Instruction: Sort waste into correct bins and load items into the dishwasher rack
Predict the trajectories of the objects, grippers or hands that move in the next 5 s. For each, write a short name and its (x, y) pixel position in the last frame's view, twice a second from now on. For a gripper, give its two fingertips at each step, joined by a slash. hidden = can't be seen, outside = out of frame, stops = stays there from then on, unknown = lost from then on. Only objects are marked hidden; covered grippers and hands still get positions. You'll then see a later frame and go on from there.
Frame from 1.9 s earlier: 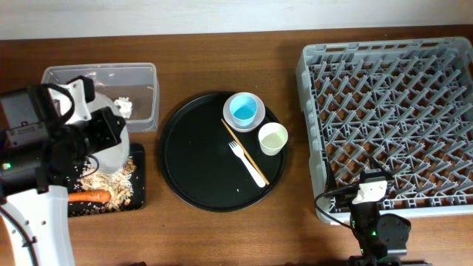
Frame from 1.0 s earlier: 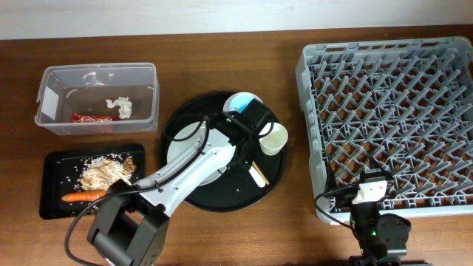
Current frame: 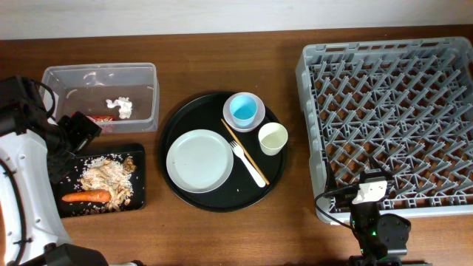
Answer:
pale grey plate: (200, 161) (200, 161) (200, 161) (200, 161) (200, 161) (264, 126) (327, 94) (371, 75) (367, 78) stops
white cup: (273, 139) (273, 139) (273, 139) hidden (273, 139) (268, 134) (265, 130) stops
blue cup: (243, 110) (243, 110) (243, 110) (243, 110) (243, 110) (235, 110) (229, 109) stops
small pale pink bowl: (244, 112) (244, 112) (244, 112) (244, 112) (244, 112) (236, 112) (229, 112) stops
robot's right gripper: (329, 163)/(368, 158) (286, 223)/(301, 182) (314, 143)/(347, 119) (205, 177)/(227, 153) (219, 178)/(241, 179) (230, 175)/(230, 175) (415, 108)/(415, 108) (393, 78)/(412, 81) (236, 118)/(269, 109) (217, 167)/(241, 150) (220, 173)/(243, 158)

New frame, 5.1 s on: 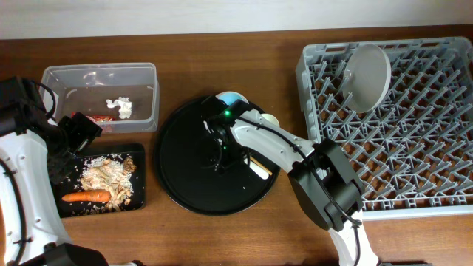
white plastic fork: (245, 160) (222, 177) (220, 180) (219, 179) (218, 173) (295, 115) (331, 105) (321, 122) stops
white cup: (265, 130) (255, 177) (258, 170) (255, 173) stops
blue cup: (230, 109) (265, 137) (263, 132) (264, 136) (264, 136) (264, 135) (264, 135) hidden hidden (264, 135) (264, 135)
small pale pink bowl: (229, 112) (266, 138) (263, 134) (264, 137) (264, 138) (264, 137) (264, 137) hidden hidden (264, 137) (264, 137)
wooden chopstick: (240, 149) (239, 163) stops
robot's left gripper: (72, 170)/(98, 136) (72, 170)/(98, 136) (72, 170)/(98, 136) (72, 170)/(98, 136) (72, 170)/(98, 136) (72, 170)/(98, 136) (72, 170)/(98, 136) (72, 170)/(98, 136) (72, 170)/(98, 136) (72, 170)/(98, 136) (168, 148)/(198, 135)
robot's right gripper: (220, 171)/(244, 155) (219, 182)/(226, 177) (207, 183)/(228, 170) (202, 172)/(219, 162) (212, 169)/(217, 166) (316, 68)/(322, 67) (320, 74)/(330, 73) (239, 113)/(271, 106) (284, 100)/(335, 99) (298, 146)/(337, 155) (298, 146)/(337, 154)

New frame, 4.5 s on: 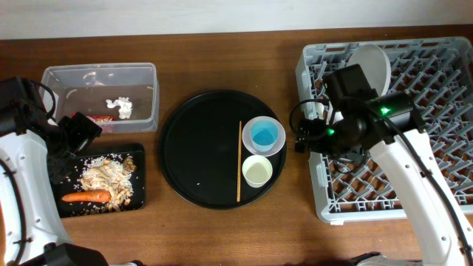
white cup: (256, 171) (254, 173) (252, 175) (244, 166) (226, 140) (209, 115) (207, 106) (208, 105) (207, 104) (203, 101) (203, 100)
robot's left gripper: (72, 170)/(98, 136) (168, 148)/(198, 135) (234, 175)/(257, 177) (235, 164)/(235, 164) (204, 116)/(204, 116) (203, 115)/(203, 115) (210, 117)/(210, 117) (210, 113)/(210, 113) (210, 112)/(210, 112) (204, 109)/(204, 109) (205, 110)/(205, 110)
robot's right gripper: (298, 146)/(337, 155) (298, 146)/(337, 154) (298, 146)/(337, 155) (298, 146)/(337, 155) (254, 95)/(281, 102) (228, 96)/(232, 111) (215, 98)/(221, 113) (213, 101)/(218, 112) (222, 92)/(226, 104) (221, 95)/(225, 108) (215, 97)/(220, 108)

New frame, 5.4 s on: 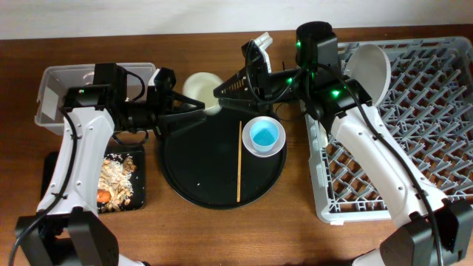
white cup: (203, 93) (217, 145) (227, 149) (231, 151) (233, 153) (230, 150) (228, 149) (227, 147) (225, 143) (215, 148) (195, 166)
robot's left gripper: (206, 115)/(204, 105) (192, 124)/(194, 122) (174, 140)/(203, 135) (203, 154)/(223, 154) (210, 155)/(228, 159) (207, 154)/(226, 160) (197, 148)/(212, 150) (205, 153)/(227, 154) (227, 161)/(237, 157) (222, 152)/(222, 152) (204, 158)/(220, 153)
robot's right gripper: (215, 94)/(220, 102) (216, 92)/(225, 102) (256, 113)/(279, 120) (277, 121)/(302, 129) (276, 125)/(302, 132) (277, 127)/(303, 134) (276, 123)/(305, 128) (276, 124)/(305, 129) (272, 126)/(300, 131) stops

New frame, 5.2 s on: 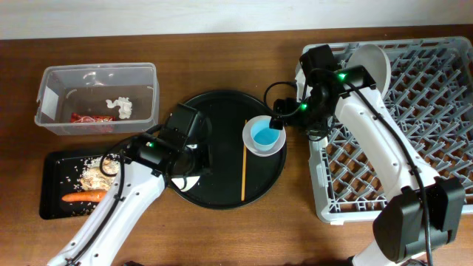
white cup: (188, 174) hidden hidden hidden (216, 104) (233, 102) (251, 100) (253, 99) (250, 95) (284, 91) (327, 88)
robot's left gripper: (187, 165)/(208, 162) (177, 176)/(196, 178) (182, 156)/(182, 156) (170, 105)/(170, 105) (209, 116)/(209, 116) (232, 118)/(232, 118) (243, 111)/(243, 111) (243, 111)/(243, 111) (243, 113)/(244, 108) (232, 101)/(235, 95) (182, 130)/(196, 117)
robot's right gripper: (271, 126)/(300, 131) (270, 127)/(299, 131) (270, 128)/(299, 131) (262, 104)/(280, 111) (263, 93)/(261, 106) (258, 94)/(255, 108) (258, 93)/(255, 108) (256, 94)/(255, 105) (255, 91)/(254, 99) (271, 74)/(272, 82) (331, 85)/(342, 97)

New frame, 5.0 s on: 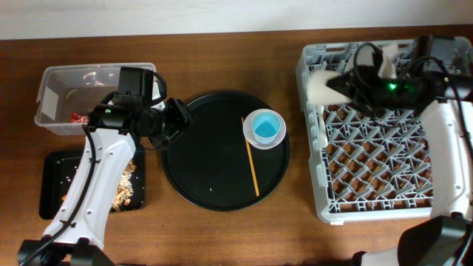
white cup: (327, 88) (383, 127) (361, 139) (357, 142) stops
blue cup: (266, 128) (266, 128) (266, 128) (266, 128) (266, 128) (266, 128) (267, 126) (259, 96) (267, 81) (283, 82) (291, 81)
robot's left gripper: (182, 130)/(196, 117) (181, 131)/(195, 118) (180, 132)/(196, 118) (221, 132)/(247, 130) (242, 114)/(271, 121) (247, 117)/(264, 118) (260, 120)/(260, 120) (233, 89)/(233, 89) (255, 89)/(255, 89) (265, 84)/(265, 84) (285, 84)/(285, 84)
robot's right gripper: (331, 85)/(342, 97) (377, 120)/(398, 131) (353, 130)/(388, 143) (330, 116)/(362, 131) (327, 126)/(358, 141) (326, 127)/(357, 142) (326, 127)/(357, 142) (307, 112)/(327, 130) (304, 93)/(299, 119) (309, 80)/(302, 109) (308, 70)/(301, 99)

